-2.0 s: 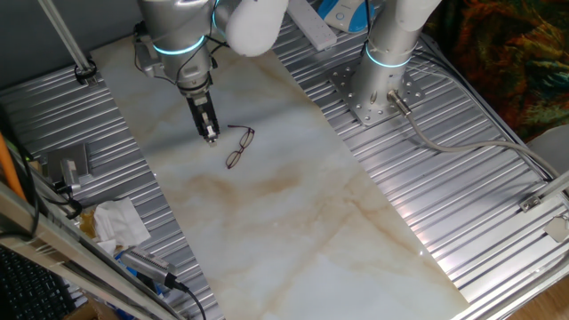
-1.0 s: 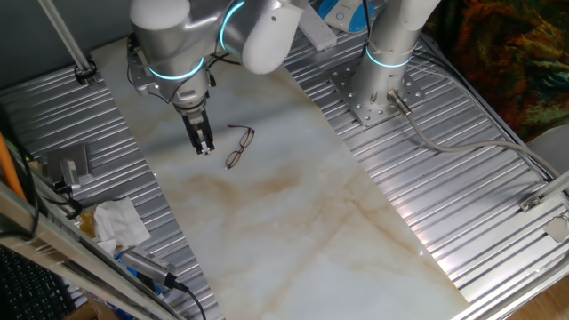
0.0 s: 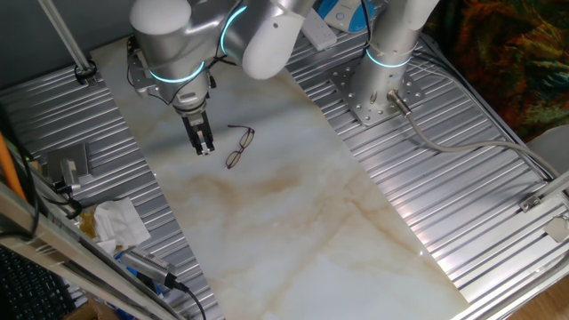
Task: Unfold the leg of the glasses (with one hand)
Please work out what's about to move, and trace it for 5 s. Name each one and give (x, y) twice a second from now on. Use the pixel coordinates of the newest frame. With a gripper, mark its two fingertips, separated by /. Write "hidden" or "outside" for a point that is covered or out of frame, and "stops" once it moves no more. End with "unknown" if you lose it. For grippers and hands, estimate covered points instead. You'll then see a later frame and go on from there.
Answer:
gripper: (205, 154)/(205, 154) (205, 154)/(205, 154) (205, 154)/(205, 154) (205, 154)/(205, 154) (206, 153)/(206, 153) (206, 153)/(206, 153) (205, 154)/(205, 154) (211, 156)/(211, 156) (226, 160)/(223, 154) (239, 155)/(236, 150) (245, 162)/(241, 157)

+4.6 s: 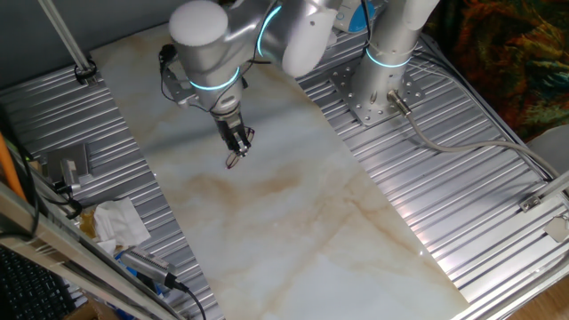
gripper: (241, 158)/(238, 152) (245, 163)/(242, 157) (251, 163)/(247, 157) (253, 161)/(249, 156) (251, 152)/(247, 147) (250, 148)/(246, 144) (248, 150)/(243, 145) (245, 155)/(240, 150) (239, 157)/(234, 152) stops

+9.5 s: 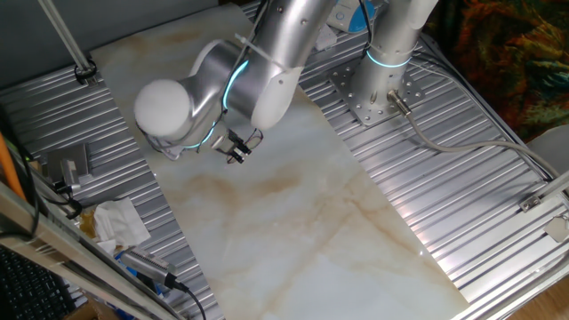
dark red eyeglasses: (244, 142) (246, 141) (247, 139) (248, 137) (246, 137) (244, 139) (246, 137) (249, 132) (252, 129) (255, 125) (257, 125)
gripper: (240, 149)/(240, 149) (242, 146)/(242, 146) (244, 144)/(244, 144) (242, 145)/(242, 145) (239, 145)/(239, 145) (237, 145)/(236, 145) (238, 141)/(238, 141) (240, 133)/(239, 133) (243, 129)/(243, 129) (246, 125)/(246, 124) (247, 125)/(247, 125)

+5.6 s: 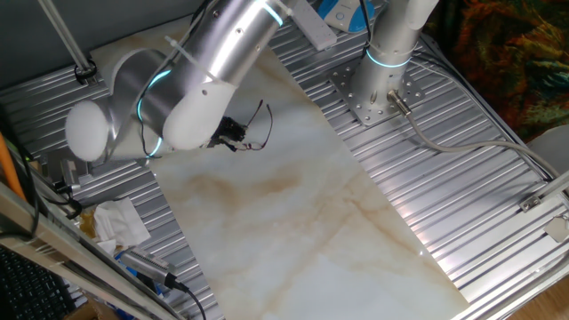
dark red eyeglasses: (254, 129) (252, 133) (249, 138) (243, 146) (238, 152) stops
gripper: (244, 130)/(244, 130) (239, 137)/(239, 137) (235, 139)/(235, 139) (234, 142)/(232, 140) (229, 151)/(221, 143) (223, 160)/(209, 145) (220, 165)/(200, 141) (224, 161)/(206, 139) (234, 156)/(216, 134) (254, 146)/(236, 124) (267, 128)/(250, 106)

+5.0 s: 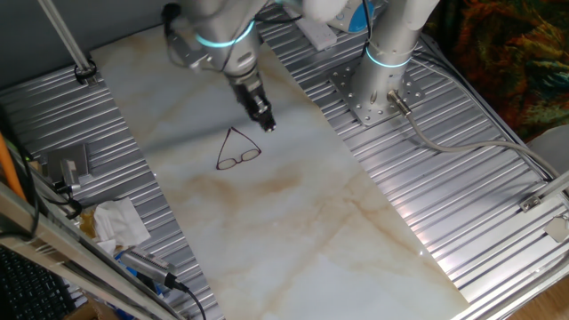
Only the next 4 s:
gripper: (270, 125)/(253, 104) (273, 119)/(259, 103) (275, 113)/(266, 102) (273, 109)/(270, 104) (277, 104)/(274, 99) (278, 99)/(278, 99) (277, 99)/(277, 99) (281, 98)/(281, 98) (285, 98)/(285, 98)

